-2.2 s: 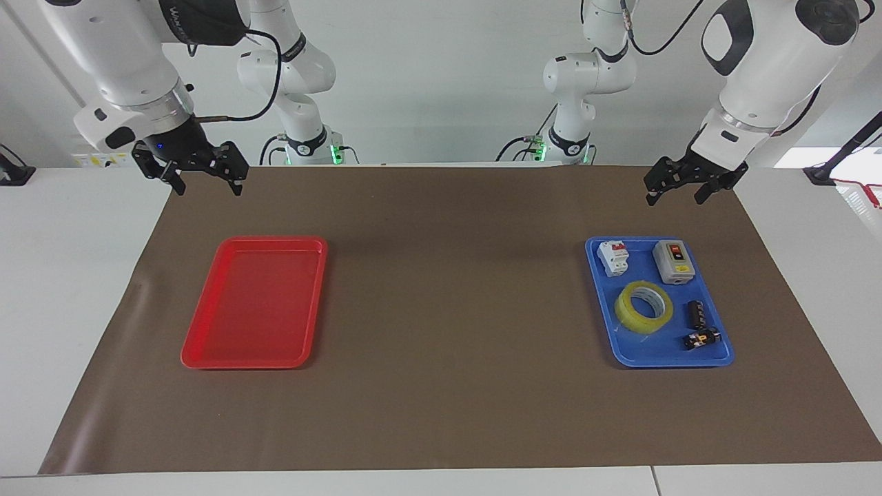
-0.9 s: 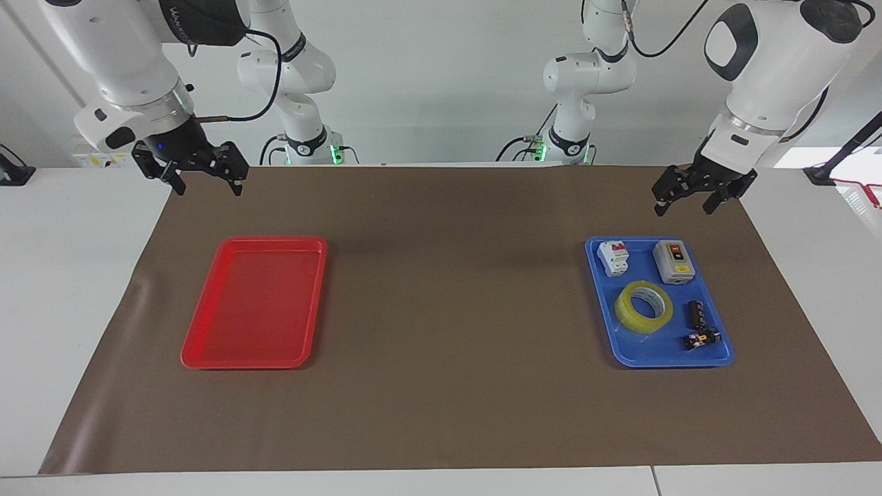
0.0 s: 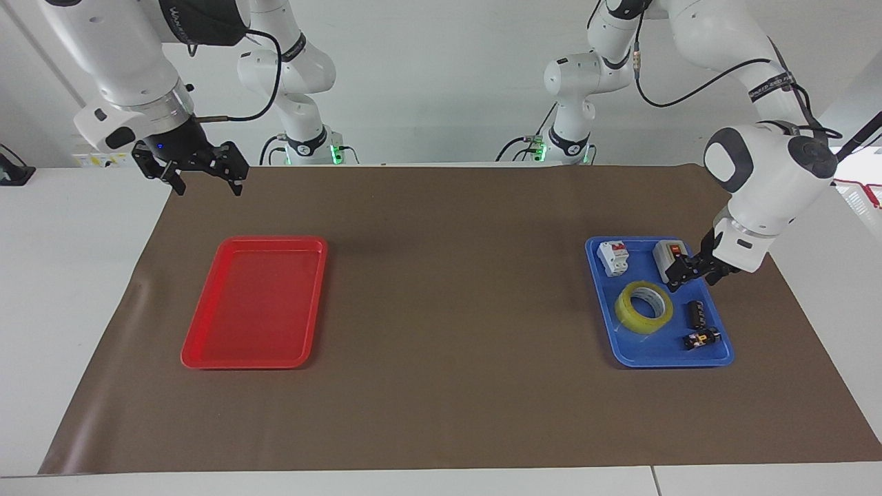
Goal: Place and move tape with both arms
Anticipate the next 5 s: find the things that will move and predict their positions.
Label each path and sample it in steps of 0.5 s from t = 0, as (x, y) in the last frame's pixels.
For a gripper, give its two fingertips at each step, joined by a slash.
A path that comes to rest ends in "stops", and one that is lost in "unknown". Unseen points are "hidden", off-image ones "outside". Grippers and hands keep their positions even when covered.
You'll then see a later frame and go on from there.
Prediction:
yellow tape roll: (644, 307) (644, 307) (644, 307) (622, 301) (526, 281) (478, 297) (473, 302) stops
robot's left gripper: (675, 287)/(711, 281) (667, 301)/(690, 295) (660, 303)/(678, 299) (665, 297)/(672, 295) (545, 275)/(553, 271) (486, 294)/(494, 291) (510, 299)/(539, 285) (643, 202)/(687, 193) (630, 186)/(673, 181) (640, 178)/(684, 175) (639, 177)/(683, 173)
robot's right gripper: (183, 190)/(236, 191) (183, 190)/(236, 191) (183, 190)/(236, 191) (183, 190)/(236, 191) (183, 190)/(236, 191) (182, 191)/(235, 192) (184, 198)/(238, 195) (302, 249)/(350, 243) (411, 283)/(452, 283) (434, 308)/(472, 304) (440, 313)/(462, 307)

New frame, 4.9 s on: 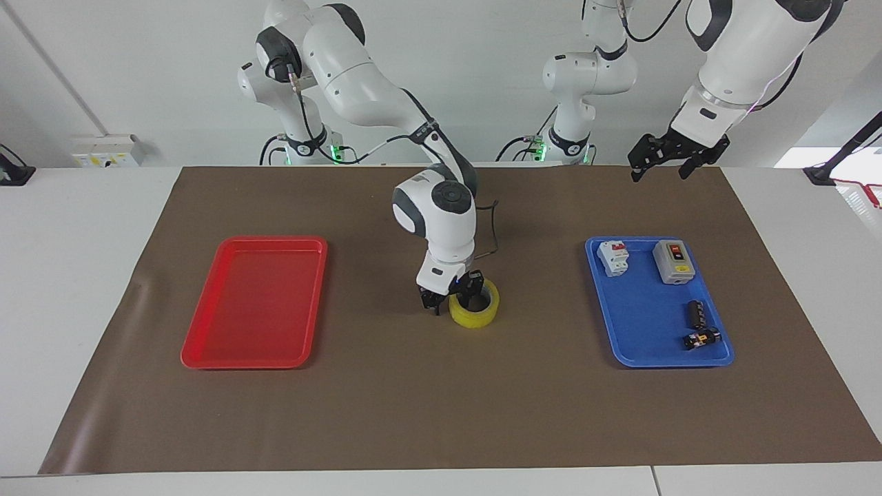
yellow tape roll: (474, 302) (451, 303) (333, 293) (266, 288) stops
robot's right gripper: (437, 313)/(465, 306) (428, 313)/(437, 312) (301, 301)/(311, 299) (236, 306)/(246, 303) (235, 304)/(244, 300) (241, 304)/(250, 301) (226, 304)/(258, 293) (198, 258)/(243, 252) (171, 190)/(223, 195) (174, 180)/(225, 185) (192, 182)/(242, 186)

